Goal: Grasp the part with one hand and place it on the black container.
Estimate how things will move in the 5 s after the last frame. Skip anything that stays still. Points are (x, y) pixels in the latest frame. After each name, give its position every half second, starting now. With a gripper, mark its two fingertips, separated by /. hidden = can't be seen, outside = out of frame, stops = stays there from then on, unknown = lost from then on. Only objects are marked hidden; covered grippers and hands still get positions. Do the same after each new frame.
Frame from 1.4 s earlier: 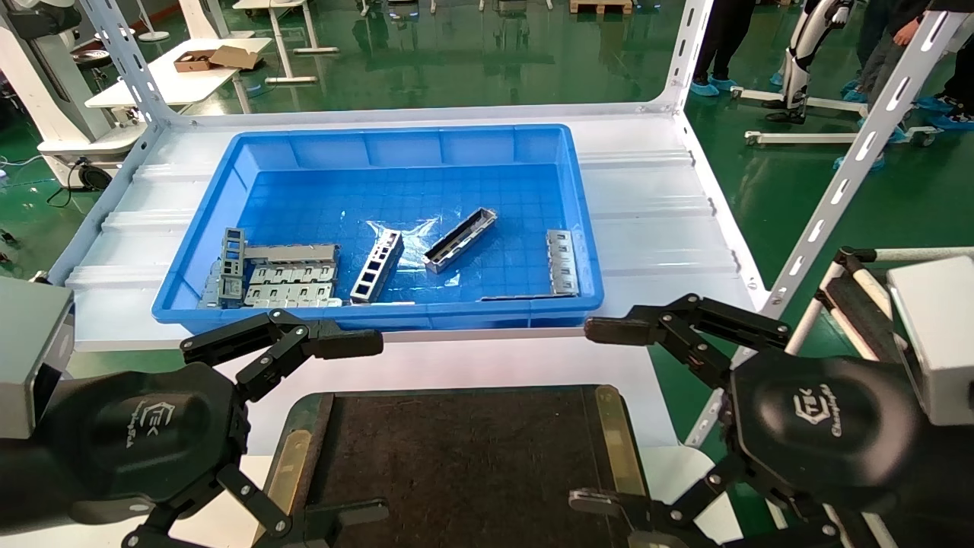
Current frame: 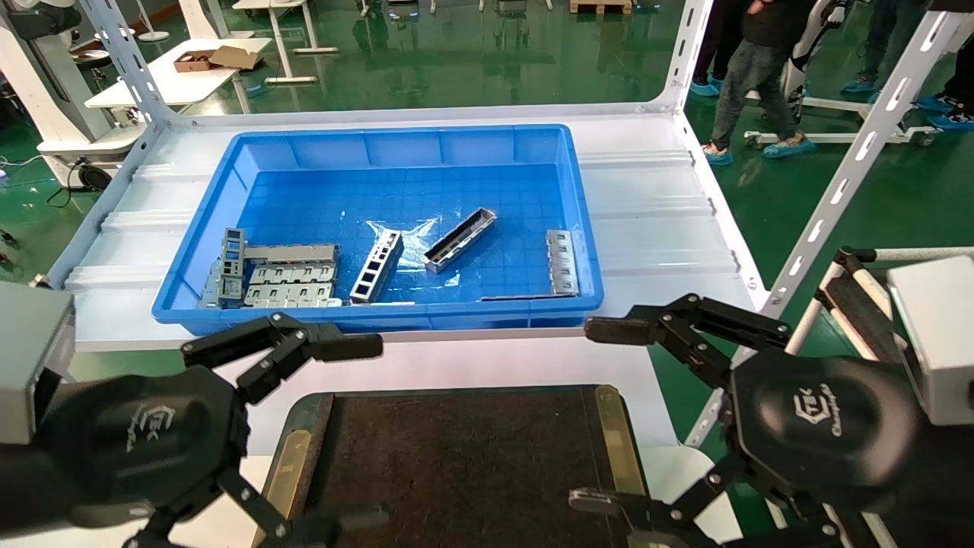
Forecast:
long metal bracket: (460, 239) (460, 239) (460, 239) (460, 239) (460, 239) (463, 228) (468, 211) (500, 219) (514, 355) (482, 486) (447, 460)
robot's left gripper: (379, 465)/(372, 342) (429, 338)/(403, 261) (467, 245)/(432, 196) (480, 238)/(442, 200) (468, 248)/(431, 214) (460, 251)/(433, 228) (461, 232)/(449, 222) (496, 217)/(487, 206) (504, 371)/(499, 354) (470, 491)/(463, 479) (443, 462)/(432, 459)
robot's right gripper: (635, 484)/(636, 352) (635, 484)/(636, 352) (635, 484)/(636, 352) (635, 484)/(636, 352) (632, 480)/(633, 354) (619, 458)/(622, 367) (610, 428)/(611, 390) (608, 413)/(609, 404) stops

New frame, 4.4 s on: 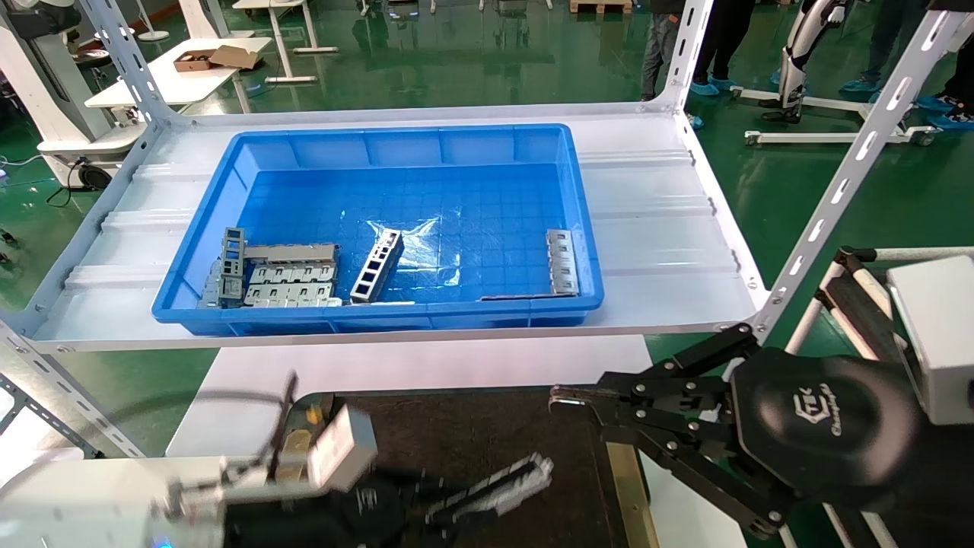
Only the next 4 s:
long metal bracket: (490, 492) (447, 461) (445, 454) (442, 446) (440, 442) (444, 444) stops
robot's left gripper: (478, 483)/(471, 469) (446, 471)/(436, 466) (434, 446)/(423, 445) (437, 446)/(426, 447) (442, 452)/(431, 453) (445, 453)/(430, 455) (456, 445)/(428, 442) (448, 469)/(407, 445) (405, 501)/(369, 455)
robot's right gripper: (608, 412)/(608, 405) (608, 412)/(608, 405) (608, 412)/(608, 405) (608, 412)/(608, 405) (608, 412)/(608, 405) (608, 416)/(609, 401) (612, 438)/(614, 382) (625, 469)/(627, 360) (634, 483)/(635, 352)

